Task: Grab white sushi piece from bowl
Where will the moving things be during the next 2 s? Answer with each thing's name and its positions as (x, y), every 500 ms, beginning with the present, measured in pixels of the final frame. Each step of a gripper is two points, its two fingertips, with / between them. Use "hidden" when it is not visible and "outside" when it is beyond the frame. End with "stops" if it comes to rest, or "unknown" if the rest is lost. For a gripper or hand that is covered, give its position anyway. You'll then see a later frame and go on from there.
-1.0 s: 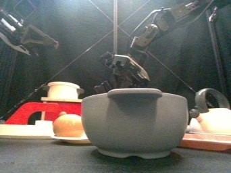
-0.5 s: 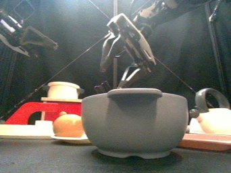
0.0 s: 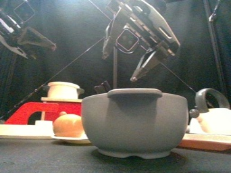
gray bowl: (134, 123) (134, 123) (134, 123) (136, 123) (146, 123)
left gripper: (35, 59)/(55, 48) (35, 57)/(54, 46) (35, 54)/(54, 43) stops
right gripper: (104, 58)/(132, 80) (100, 67)/(137, 83) (107, 88)/(150, 98) (111, 102)/(158, 110) (112, 113)/(160, 119)

